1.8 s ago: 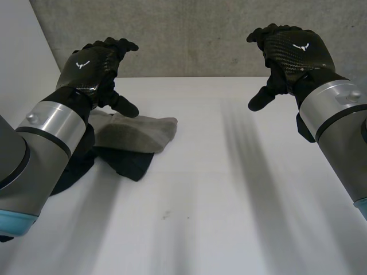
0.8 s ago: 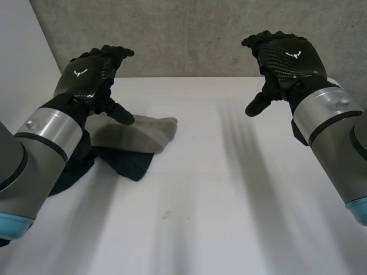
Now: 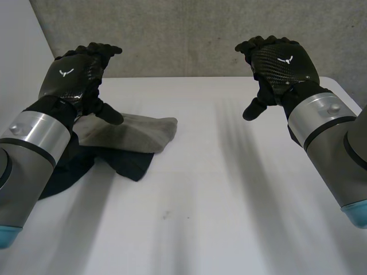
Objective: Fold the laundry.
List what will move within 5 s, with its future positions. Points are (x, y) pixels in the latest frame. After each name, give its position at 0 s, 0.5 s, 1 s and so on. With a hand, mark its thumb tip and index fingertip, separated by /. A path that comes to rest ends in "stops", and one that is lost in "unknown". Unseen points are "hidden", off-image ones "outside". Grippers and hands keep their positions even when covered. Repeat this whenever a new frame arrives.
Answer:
grey towel: (118, 128) (118, 128) (118, 128) (118, 128) (118, 128) (125, 126) (151, 127) (163, 147) (162, 153) (153, 148) (167, 145)
dark navy shorts: (77, 158) (77, 158) (77, 158) (77, 158) (77, 158) (77, 158) (77, 157) (79, 154) (79, 154) (75, 153) (67, 151)
left robot hand: (121, 121)/(120, 51) (119, 119)/(117, 47) (118, 118)/(116, 46) (114, 118)/(114, 47) (105, 124)/(110, 59) (110, 129)/(119, 89) (162, 123)/(176, 93) (137, 136)/(153, 89) (109, 139)/(118, 111) (95, 137)/(100, 124) (92, 130)/(100, 108)
right robot hand: (245, 117)/(237, 49) (245, 120)/(235, 53) (244, 122)/(234, 56) (244, 123)/(234, 58) (245, 122)/(235, 58) (248, 121)/(237, 58) (258, 114)/(249, 51) (241, 147)/(223, 90) (218, 184)/(193, 137) (216, 181)/(195, 148) (243, 161)/(225, 134)

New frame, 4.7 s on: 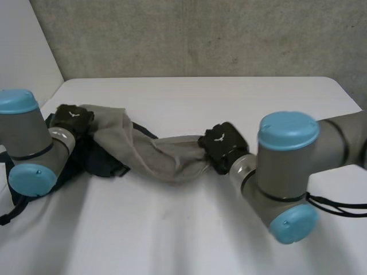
grey towel: (148, 146) (180, 145) (212, 143) (231, 145) (226, 139) (205, 126) (211, 199) (209, 199) (209, 201) (197, 166) (198, 142)
dark navy shorts: (72, 152) (63, 150) (55, 148) (52, 145) stops
left robot hand: (87, 134)/(93, 121) (96, 128)/(105, 100) (104, 122)/(118, 78) (144, 142)/(159, 109) (149, 146)/(161, 122) (124, 136)/(131, 113) (120, 187)/(139, 132) (131, 180)/(147, 156) (131, 187)/(141, 174) (113, 122)/(125, 101) (99, 94)/(110, 69)
right robot hand: (220, 171)/(202, 144) (258, 155)/(240, 127) (296, 138)/(279, 109) (306, 130)/(287, 96) (304, 129)/(286, 99) (298, 133)/(283, 111) (311, 186)/(284, 137) (309, 228)/(276, 175) (314, 226)/(284, 173) (291, 223)/(269, 168) (305, 180)/(290, 133)

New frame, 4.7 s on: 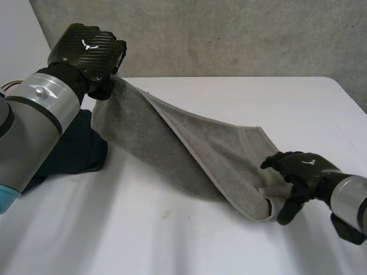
grey towel: (192, 152) (201, 135) (210, 118) (208, 124) (202, 135) (197, 143) (208, 139) (221, 130) (221, 119) (201, 120) (201, 69)
left robot hand: (106, 96)/(118, 72) (94, 92)/(104, 67) (82, 89)/(91, 63) (91, 115)/(101, 89) (106, 148)/(117, 123) (116, 175)/(129, 143) (119, 183)/(134, 136) (110, 156)/(120, 119) (80, 99)/(86, 73) (88, 82)/(98, 67) (96, 51)/(104, 44)
right robot hand: (282, 221)/(263, 166) (320, 153)/(308, 111) (359, 85)/(352, 57) (343, 104)/(334, 78) (312, 144)/(300, 119) (290, 171)/(275, 147) (288, 134)/(276, 109) (304, 97)/(292, 71) (342, 73)/(329, 43) (333, 76)/(319, 58) (319, 44)/(308, 37)

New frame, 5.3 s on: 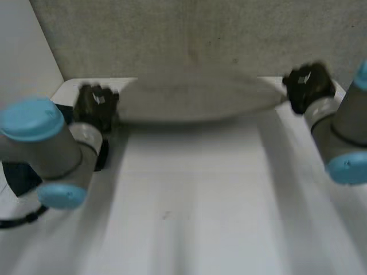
grey towel: (198, 96) (200, 124) (199, 137) (198, 140) (198, 140) (198, 140) (200, 139) (201, 138) (212, 178) (221, 162) (219, 146)
left robot hand: (112, 127)/(118, 110) (96, 167)/(106, 149) (90, 177)/(102, 159) (95, 179)/(105, 161) (103, 183)/(113, 159) (106, 184)/(118, 155) (105, 178)/(116, 155) (101, 176)/(112, 156) (83, 225)/(109, 196) (122, 141)/(134, 123) (133, 131)/(144, 110)
right robot hand: (298, 111)/(287, 92) (306, 158)/(294, 136) (309, 172)/(296, 148) (309, 173)/(296, 149) (309, 175)/(295, 151) (309, 176)/(296, 151) (311, 176)/(297, 152) (316, 177)/(300, 152) (348, 213)/(318, 186) (313, 152)/(301, 132) (301, 121)/(293, 100)

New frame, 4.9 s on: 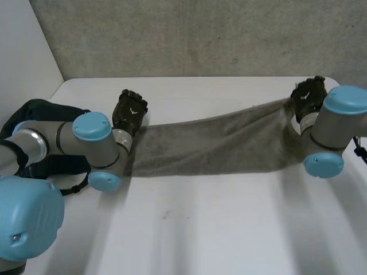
grey towel: (221, 145) (211, 148) (206, 150) (210, 148) (227, 139) (241, 133) (248, 129) (226, 127) (204, 126) (204, 134) (204, 141)
left robot hand: (135, 128)/(145, 110) (122, 141)/(138, 108) (114, 152)/(131, 112) (112, 155)/(127, 113) (124, 139)/(136, 94) (147, 146)/(164, 105) (159, 147)/(177, 110) (121, 124)/(134, 92) (83, 101)/(91, 74) (93, 140)/(104, 112) (103, 178)/(116, 149)
right robot hand: (300, 117)/(293, 99) (306, 138)/(295, 103) (307, 146)/(295, 107) (303, 138)/(292, 106) (306, 102)/(290, 78) (327, 82)/(305, 54) (345, 70)/(318, 38) (350, 87)/(328, 56) (356, 104)/(337, 73) (341, 131)/(323, 102) (326, 158)/(310, 132)

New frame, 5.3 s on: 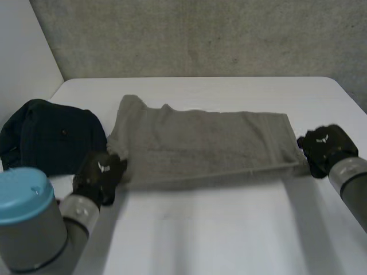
grey towel: (204, 146) (204, 160) (204, 162) (204, 161) (221, 156) (224, 174) (227, 178) (227, 162) (229, 168) (243, 172) (256, 176)
left robot hand: (109, 202)/(123, 172) (103, 197)/(119, 152) (116, 175)/(144, 144) (114, 183)/(140, 163) (96, 175)/(116, 149) (80, 199)/(98, 170) (84, 194)/(98, 167) (118, 146)/(127, 125) (115, 154)/(128, 108) (115, 160)/(128, 113) (115, 166)/(128, 117)
right robot hand: (317, 175)/(302, 149) (316, 187)/(300, 158) (313, 192)/(295, 162) (316, 192)/(299, 162) (363, 182)/(346, 154) (365, 204)/(359, 176) (356, 196)/(353, 170) (329, 140)/(318, 122) (342, 156)/(326, 113) (340, 150)/(322, 112) (338, 144)/(317, 110)

